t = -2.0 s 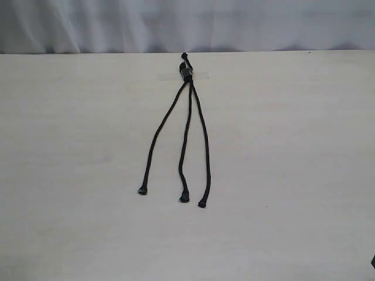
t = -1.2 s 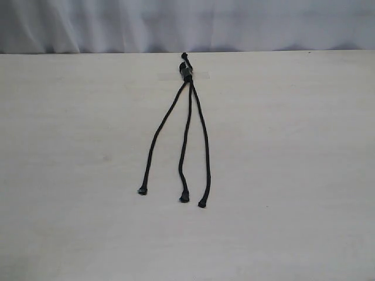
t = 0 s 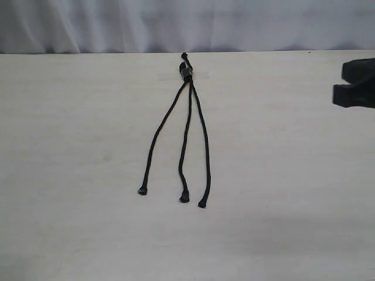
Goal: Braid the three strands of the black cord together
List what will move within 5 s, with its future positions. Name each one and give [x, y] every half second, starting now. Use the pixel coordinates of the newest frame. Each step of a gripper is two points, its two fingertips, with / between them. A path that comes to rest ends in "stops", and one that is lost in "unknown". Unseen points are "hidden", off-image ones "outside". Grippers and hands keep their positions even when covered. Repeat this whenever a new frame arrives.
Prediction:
black three-strand cord: [183, 132] [183, 132] [183, 132] [183, 132] [178, 129] [173, 129] [172, 130] [172, 130] [179, 128] [188, 125] [196, 129]
robot's left gripper: outside outside [6, 141]/[6, 141] [60, 150]/[60, 150] [62, 148]/[62, 148] [65, 144]/[65, 144] [76, 146]/[76, 146] [82, 138]/[82, 138] [103, 136]/[103, 136] [141, 150]/[141, 150] [136, 148]/[136, 148]
robot's right gripper: [344, 71]/[347, 70] [269, 107]/[271, 106] [183, 134]/[185, 134] [173, 157]/[191, 152] [169, 148]/[172, 148] [129, 142]/[134, 143] [128, 137]/[150, 141] [141, 158]/[162, 158] [165, 155]/[167, 155] [213, 127]/[215, 127] [238, 161]/[241, 160]

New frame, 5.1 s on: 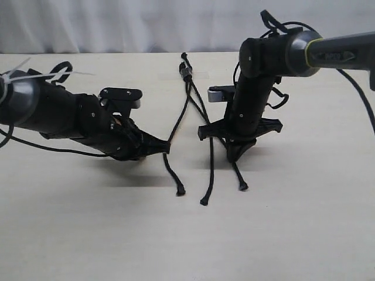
black three-strand cord: [197, 131] [197, 131] [198, 131] [191, 131] [178, 131] [173, 131] [175, 131] [177, 130] [177, 130] [178, 129] [181, 128]
robot's left gripper: [147, 153]/[147, 153] [131, 135]/[131, 135] [105, 154]/[105, 154] [104, 158]/[104, 158] [104, 158]/[104, 158] [100, 137]/[100, 137] [98, 143]/[98, 143] [124, 159]/[124, 159] [146, 182]/[146, 182] [139, 189]/[139, 189] [143, 190]/[143, 190]
robot's right gripper: [231, 162]/[234, 162] [216, 145]/[235, 144] [207, 170]/[220, 168] [169, 143]/[172, 143] [138, 156]/[158, 158] [145, 166]/[168, 164] [158, 180]/[161, 179] [186, 166]/[188, 166] [187, 166]/[189, 166] [187, 166]/[189, 166] [193, 152]/[196, 151]

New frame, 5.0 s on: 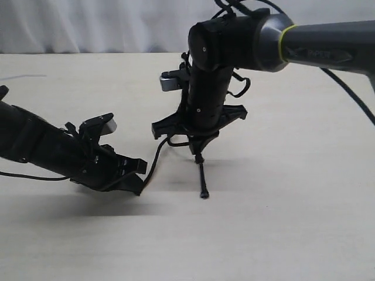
robot's left gripper: [143, 190]/[143, 190] [146, 193]/[146, 193] [156, 202]/[156, 202] [156, 201]/[156, 201] [150, 181]/[150, 181] [35, 137]/[35, 137] outside outside outside outside outside
robot's right gripper: [193, 152]/[196, 151] [207, 181]/[209, 180] [189, 189]/[192, 189] [176, 190]/[193, 187] [200, 145]/[218, 144] [269, 136]/[271, 136] [350, 142]/[353, 141] outside outside outside outside

